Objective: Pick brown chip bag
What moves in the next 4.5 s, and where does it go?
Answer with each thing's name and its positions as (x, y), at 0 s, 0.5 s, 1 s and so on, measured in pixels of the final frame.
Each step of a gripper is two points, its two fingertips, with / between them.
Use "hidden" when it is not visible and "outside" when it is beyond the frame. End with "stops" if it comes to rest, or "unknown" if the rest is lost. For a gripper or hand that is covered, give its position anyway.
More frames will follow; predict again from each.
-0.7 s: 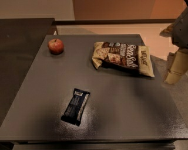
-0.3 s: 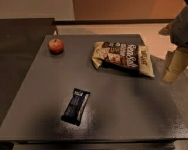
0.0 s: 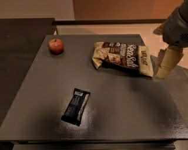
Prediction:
brown chip bag: (123, 58) (123, 58) (123, 58) (123, 58) (123, 58) (123, 58) (123, 58) (122, 56) (120, 52) (118, 44)
robot gripper: (156, 80)/(154, 32) (145, 75)/(144, 32) (135, 71)/(136, 33) (126, 68)/(129, 35) (117, 65)/(121, 37) (113, 66)/(118, 39) (111, 65)/(115, 44) (111, 60)/(114, 49) (111, 53)/(113, 46) (110, 43)/(112, 37)

